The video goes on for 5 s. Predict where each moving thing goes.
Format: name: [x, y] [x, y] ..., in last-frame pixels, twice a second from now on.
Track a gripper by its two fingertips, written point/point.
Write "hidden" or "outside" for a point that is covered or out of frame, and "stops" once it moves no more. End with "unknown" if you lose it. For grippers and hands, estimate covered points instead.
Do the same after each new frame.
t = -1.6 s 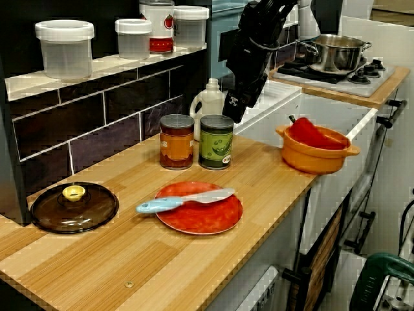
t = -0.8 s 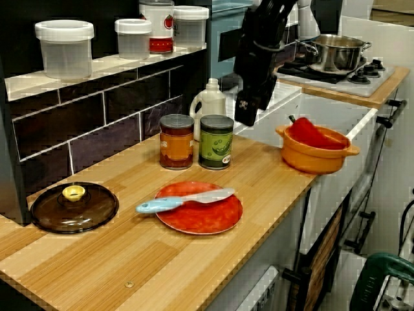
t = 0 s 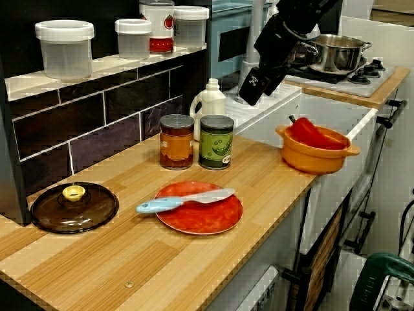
green can: [216, 142] [216, 142] [216, 142] [219, 141] [225, 139] [227, 140] [226, 141] stops
black robot gripper: [247, 102]/[267, 93] [241, 98]/[262, 90] [233, 96]/[255, 88] [224, 103]/[245, 96] [218, 110]/[237, 102] [219, 111]/[239, 101] [224, 111]/[245, 101] [220, 108]/[241, 98] [216, 108]/[236, 99] [212, 115]/[232, 106] [208, 122]/[228, 114]

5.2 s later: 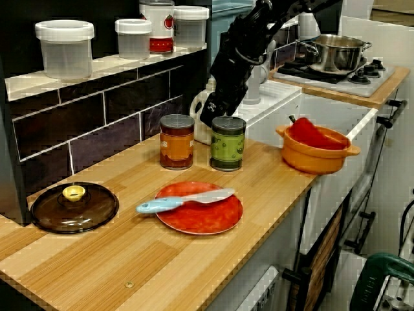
white plastic jug: [209, 113] [212, 106] [215, 99] [218, 92] [231, 81] [247, 70] [263, 58] hidden hidden hidden hidden
black robot gripper: [207, 125]/[226, 117] [211, 119]/[230, 110] [215, 113]/[234, 102] [219, 107]/[239, 95] [231, 96]/[251, 84] [246, 83]/[266, 72] [260, 70]/[281, 60] [267, 69]/[288, 58] [270, 74]/[291, 62] [272, 79]/[294, 67] [267, 76]/[291, 62]

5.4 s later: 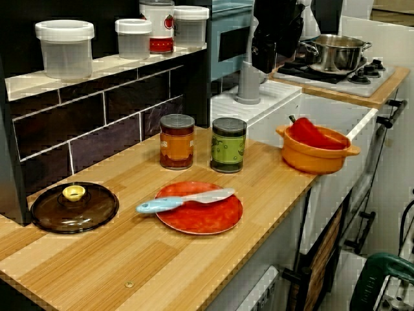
green can: [228, 145] [228, 145] [228, 145] [228, 145] [228, 145] [228, 145] [228, 145] [228, 145] [226, 143] [224, 140] [223, 137]
black robot gripper: [263, 71]/[287, 56] [247, 82]/[271, 65] [231, 92]/[255, 75] [212, 111]/[237, 91] [203, 133]/[228, 111] [208, 160]/[232, 138] [213, 177]/[232, 159] [216, 182]/[227, 173] [220, 178]/[230, 172] [224, 173]/[234, 168] [228, 167]/[238, 164]

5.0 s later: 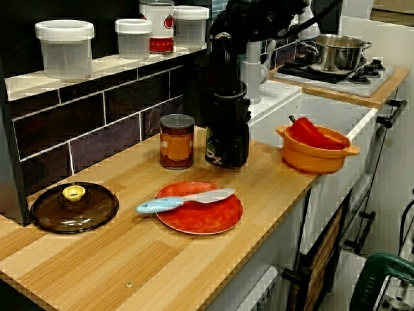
green can: [223, 137] [218, 134] [213, 130] [210, 128] [206, 125] stops
black robot gripper: [228, 167]/[238, 164] [229, 161]/[238, 158] [230, 155]/[238, 152] [227, 152]/[236, 149] [222, 152]/[231, 149] [220, 147]/[233, 136] [221, 139]/[237, 115] [200, 143]/[221, 121] [179, 147]/[205, 128] [161, 155]/[188, 137] [144, 167]/[170, 148]

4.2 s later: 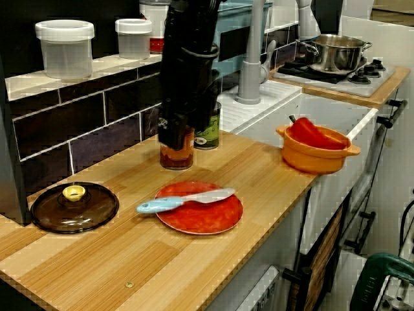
black robot gripper: [171, 148]/[199, 130] [154, 160]/[181, 142] [138, 171]/[163, 153] [139, 174]/[162, 154] [151, 171]/[173, 149] [169, 159]/[192, 137] [188, 148]/[211, 125] [209, 130]/[232, 111] [227, 121]/[252, 104] [242, 125]/[269, 107] [256, 129]/[284, 111]

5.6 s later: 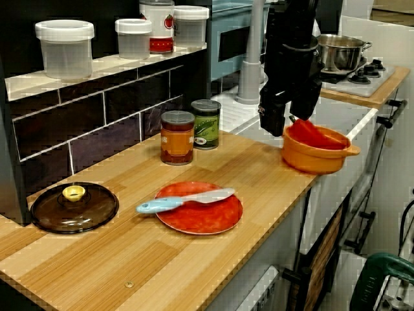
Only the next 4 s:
orange pot: [316, 150] [316, 150] [316, 150] [314, 149] [310, 149] [307, 148] [302, 132] [298, 113] [295, 101]
red pepper: [312, 135] [312, 136] [312, 136] [311, 136] [308, 136] [306, 137] [301, 121] [296, 102] [293, 90]
black robot gripper: [273, 135]/[299, 119] [276, 140]/[302, 125] [279, 146]/[305, 132] [281, 150]/[304, 137] [281, 154]/[298, 141] [281, 157]/[293, 146] [276, 144]/[287, 133] [270, 127]/[281, 116] [267, 117]/[278, 106]

